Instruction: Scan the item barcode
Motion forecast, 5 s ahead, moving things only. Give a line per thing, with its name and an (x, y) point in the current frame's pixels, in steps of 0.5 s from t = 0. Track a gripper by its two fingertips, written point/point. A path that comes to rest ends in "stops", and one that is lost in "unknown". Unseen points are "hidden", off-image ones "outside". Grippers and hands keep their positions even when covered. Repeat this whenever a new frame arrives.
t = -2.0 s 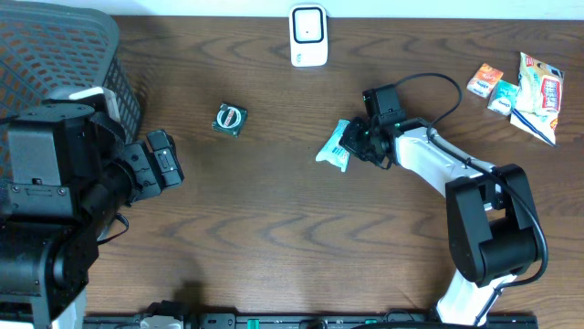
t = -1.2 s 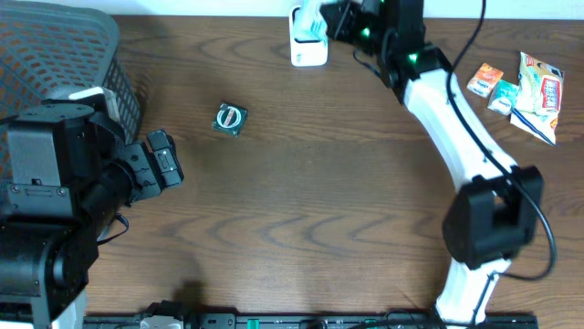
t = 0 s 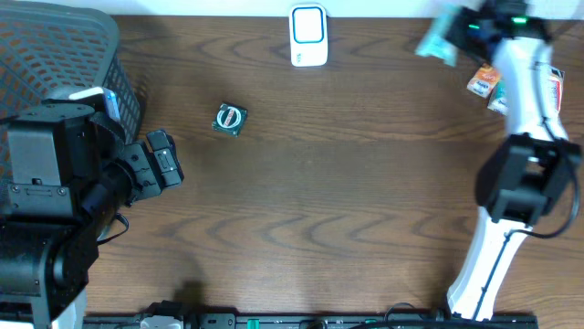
light teal wipes packet: (440, 37) (495, 90) stops
dark green box with white ring: (230, 119) (230, 119) (230, 119) (230, 119) (229, 119) (229, 122) (237, 125) (246, 127) (252, 129) (264, 128) (294, 139)
robot's right gripper: (454, 34)/(454, 34) (491, 56)/(516, 73) (328, 48)/(350, 53) (206, 105)/(237, 78) (216, 126)/(239, 95) (230, 137)/(242, 122) (238, 136)/(255, 125) (252, 140)/(264, 149) (254, 126)/(262, 140) (259, 125)/(266, 120) (300, 157)/(315, 144)

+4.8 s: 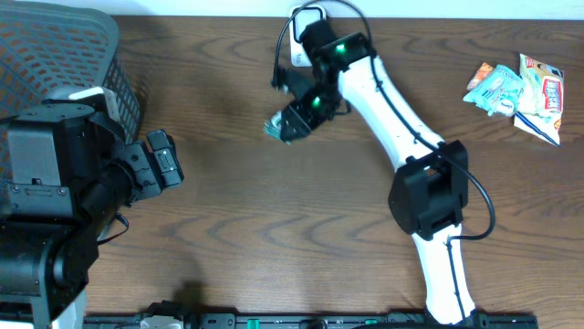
dark green box with white ring: (280, 127) (316, 157) (316, 157) (316, 157) (316, 154) (308, 132) (293, 208) (298, 209) (298, 209) (308, 198) (308, 137)
robot's right gripper: (286, 138)/(298, 128) (315, 161)/(342, 139) (300, 145)/(343, 140) (292, 160)/(332, 165) (308, 161)/(331, 163) (296, 140)/(312, 136) (291, 147)/(297, 137) (296, 178)/(319, 158) (283, 216)/(320, 199) (301, 199)/(321, 194) (303, 152)/(326, 130)

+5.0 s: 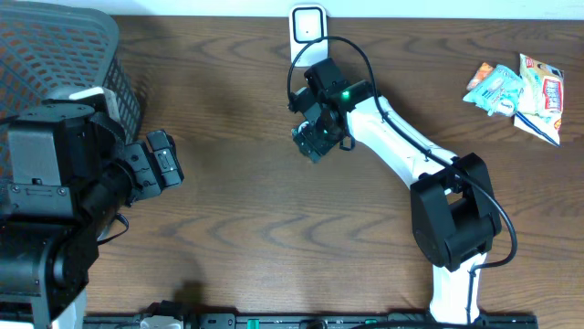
dark green box with white ring: (308, 137) (308, 135) (308, 136) (280, 134) (264, 132) (258, 131) (258, 131) hidden hidden (308, 157) (308, 157)
robot's right gripper: (303, 152)/(326, 130) (295, 122)/(332, 137) (303, 125)/(324, 143) (306, 127)/(324, 133) (297, 140)/(315, 128) (246, 109)/(278, 97) (237, 131)/(269, 117) (262, 143)/(279, 132) (309, 177)/(324, 141) (300, 169)/(316, 133) (309, 171)/(322, 137)

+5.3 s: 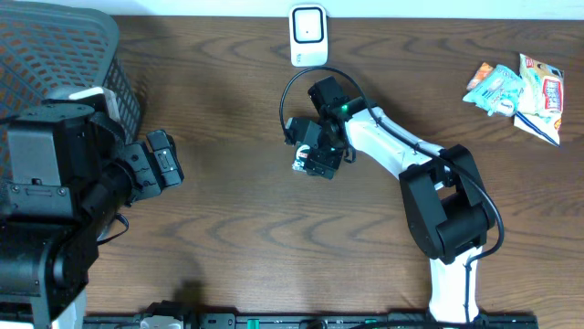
dark green box with white ring: (308, 157) (307, 157) (299, 154) (300, 138) (310, 115) (315, 124) (327, 144) (338, 156) (338, 156) (338, 156) (338, 162)
robot's right gripper: (310, 172)/(320, 142) (307, 168)/(314, 149) (306, 169)/(315, 154) (296, 142)/(302, 131) (312, 124)/(311, 116) (311, 131)/(316, 122) (331, 162)/(347, 146) (322, 150)/(357, 134) (322, 132)/(358, 148) (329, 143)/(356, 164) (332, 155)/(352, 169)

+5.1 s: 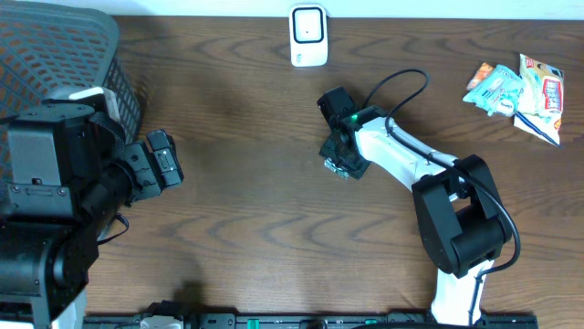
dark green box with white ring: (338, 164) (328, 119) (316, 65) (302, 26) (340, 24) (431, 32) (437, 35) (437, 37) (437, 32) (422, 46) (422, 49)
robot's right gripper: (333, 155)/(352, 169) (321, 111)/(343, 115) (309, 37)/(332, 36) (296, 7)/(320, 4) (329, 4)/(354, 3) (466, 52)/(499, 59) (449, 26)/(489, 40) (434, 18)/(472, 18) (427, 37)/(444, 34) (432, 44)/(432, 44) (437, 24)/(471, 28)

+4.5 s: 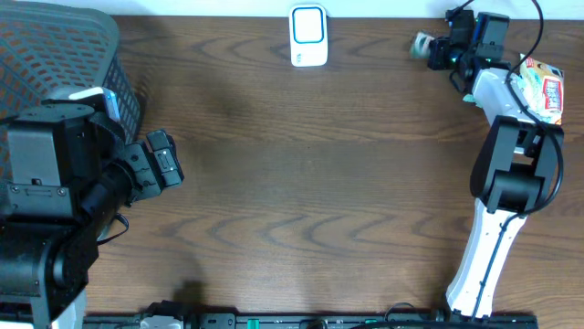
dark green box with white ring: (422, 46) (422, 49) hidden (423, 62) (446, 66) (474, 71) stops
cream snack bag with red label: (540, 99) (540, 99) (540, 99) (540, 99) (545, 101) (551, 103) stops
robot's right gripper: (432, 44)/(432, 44) (437, 24)/(471, 28) (402, 50)/(435, 61) (424, 57)/(442, 65) (468, 74)/(487, 83) (489, 63)/(519, 77) (474, 41)/(519, 62) (460, 96)/(504, 117) (454, 139)/(497, 160) (449, 168)/(494, 187) (424, 218)/(466, 235)

